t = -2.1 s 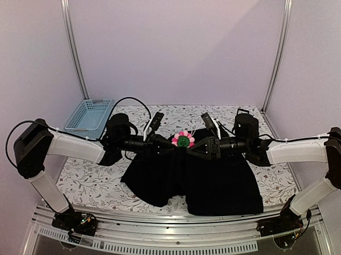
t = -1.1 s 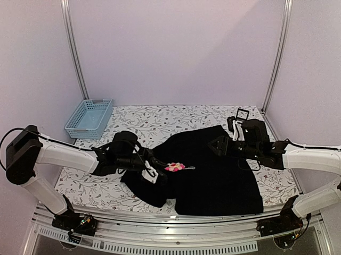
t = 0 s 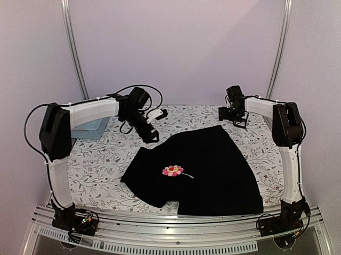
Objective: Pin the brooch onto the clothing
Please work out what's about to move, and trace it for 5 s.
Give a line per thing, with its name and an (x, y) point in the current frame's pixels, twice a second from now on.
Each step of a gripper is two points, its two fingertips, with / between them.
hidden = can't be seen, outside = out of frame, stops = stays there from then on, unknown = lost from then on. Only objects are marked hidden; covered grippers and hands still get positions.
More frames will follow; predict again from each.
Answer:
pink flower brooch: (173, 171) (173, 171) (160, 157) (145, 142) (135, 145) (127, 155) (127, 155) (127, 155) (127, 155) (121, 154) (83, 162)
black T-shirt: (199, 173) (199, 173) (193, 159) (186, 136) (186, 131) (188, 136) (189, 136) (188, 134) (180, 122) (167, 112) (142, 113)
robot's left gripper: (149, 129)/(158, 142) (143, 149)/(151, 157) (145, 133)/(146, 134) (146, 97)/(146, 98) (132, 83)/(132, 84) (132, 114)/(136, 126) (124, 118)/(126, 131) (137, 125)/(138, 128) (128, 87)/(128, 88) (94, 61)/(95, 61) (45, 39)/(45, 40)
robot's right gripper: (219, 118)/(232, 119) (216, 127)/(220, 127) (222, 122)/(222, 122) (230, 98)/(231, 98) (220, 66)/(220, 66) (214, 75)/(215, 75) (212, 77)/(213, 77) (212, 78)/(213, 78) (217, 71)/(217, 71) (214, 48)/(214, 48) (218, 31)/(219, 31)

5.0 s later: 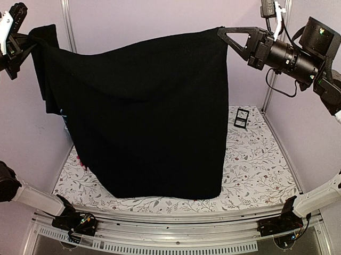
pink flower brooch: (83, 162) (86, 199) (113, 190) (126, 178) (128, 171) (129, 169) (129, 169) (129, 169) (127, 166) (125, 164) (125, 164)
black T-shirt: (142, 113) (152, 150) (169, 165) (178, 157) (178, 153) (178, 152) (178, 152) (177, 152) (174, 150) stops
robot's left gripper: (45, 39)/(45, 40) (112, 78)/(112, 78) (144, 105)/(145, 105) (149, 94)/(149, 94) (138, 77)/(147, 91) (114, 99)/(121, 111) (137, 124)/(140, 135) (139, 124)/(140, 126) (123, 109)/(124, 109) (114, 110)/(124, 119) (104, 129)/(106, 138)
robot's right gripper: (218, 31)/(219, 31) (221, 89)/(222, 89) (225, 110)/(225, 110) (232, 104)/(232, 104) (229, 98)/(240, 100) (219, 120)/(231, 120) (233, 160)/(248, 161) (235, 167)/(240, 168) (236, 168)/(236, 168) (235, 159)/(239, 160) (182, 151)/(190, 147)

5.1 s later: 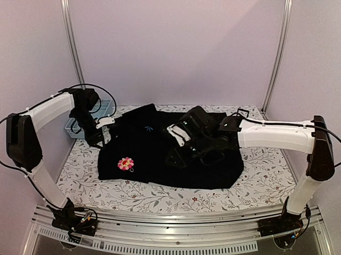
black T-shirt: (173, 149) (175, 148) (177, 147) (178, 145) (177, 141) (177, 140) (177, 140) (175, 144) (173, 148) stops
robot's left gripper: (103, 140)/(105, 149) (103, 170)/(104, 179) (106, 170)/(107, 172) (111, 152)/(112, 154) (121, 138)/(123, 145) (139, 152)/(140, 160) (150, 151)/(151, 158) (151, 151)/(151, 152) (139, 159)/(139, 160) (140, 169)/(140, 174) (141, 171)/(141, 178)
robot's right gripper: (167, 161)/(175, 156) (142, 183)/(147, 176) (141, 179)/(141, 178) (140, 158)/(140, 158) (143, 136)/(143, 136) (152, 136)/(153, 136) (157, 139)/(158, 140) (158, 141)/(158, 141) (155, 138)/(159, 140) (180, 147)/(187, 148) (216, 173)/(228, 174)

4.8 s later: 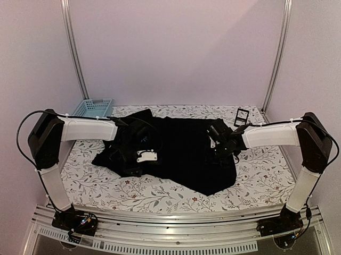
pink flower brooch: hidden hidden hidden hidden (116, 173) hidden hidden (120, 173) (126, 174) stops
black T-shirt: (172, 150) (172, 150) (170, 149) (169, 150) (165, 158) (161, 161) (161, 160) (163, 160) (168, 160) stops
robot's left gripper: (140, 171)/(140, 177) (140, 170)/(141, 173) (136, 169)/(136, 169) (111, 186)/(111, 186) (108, 203)/(108, 204) (124, 205)/(116, 214) (97, 157)/(100, 162) (99, 161)/(102, 166) (116, 124)/(121, 130) (123, 112)/(130, 115) (121, 119)/(128, 120)
robot's right gripper: (202, 161)/(211, 163) (222, 176)/(236, 177) (230, 175)/(236, 176) (236, 168)/(238, 168) (241, 162)/(243, 162) (236, 160)/(239, 160) (214, 160)/(217, 160) (228, 150)/(230, 151) (233, 144)/(236, 144) (229, 134)/(232, 135) (227, 136)/(230, 137)

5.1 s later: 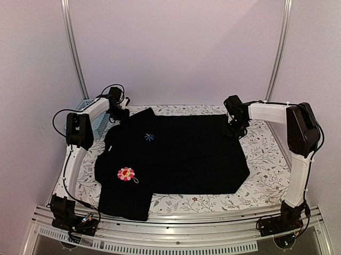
robot's left gripper: (122, 119)/(128, 120) (126, 118)/(126, 118) (126, 94)/(126, 94) (115, 102)/(125, 109) (112, 100)/(121, 106) (109, 129)/(115, 135) (110, 127)/(117, 133) (112, 123)/(117, 130) (104, 156)/(108, 163) stops
robot's right gripper: (227, 137)/(230, 137) (228, 142)/(231, 142) (231, 148)/(234, 149) (235, 150)/(238, 151) (231, 120)/(241, 122) (225, 125)/(233, 125) (232, 124)/(240, 125) (229, 124)/(237, 125) (240, 172)/(250, 174) (242, 172)/(243, 172) (214, 151)/(218, 152)

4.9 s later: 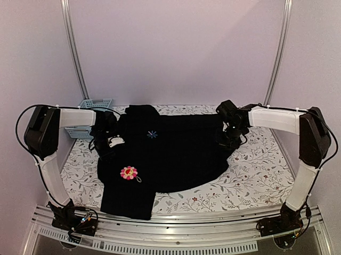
black T-shirt: (164, 156) (162, 156) (162, 156) (162, 156) (162, 156) (166, 157) (170, 160) (172, 161) (172, 161) (172, 157) (172, 155)
robot's left gripper: (106, 157)/(110, 164) (106, 156)/(110, 163) (106, 156)/(110, 163) (106, 156)/(110, 163) (106, 156)/(111, 163) (106, 158)/(111, 165) (106, 158)/(111, 165) (104, 155)/(109, 162) (114, 141)/(119, 148) (122, 129)/(128, 135) (123, 125)/(129, 132)
robot's right gripper: (218, 149)/(220, 149) (185, 148)/(194, 148) (221, 151)/(225, 152) (215, 163)/(223, 161) (213, 157)/(214, 156) (237, 170)/(238, 170) (253, 193)/(253, 193) (253, 186)/(262, 187) (233, 165)/(236, 165) (232, 150)/(234, 150) (212, 144)/(216, 143)

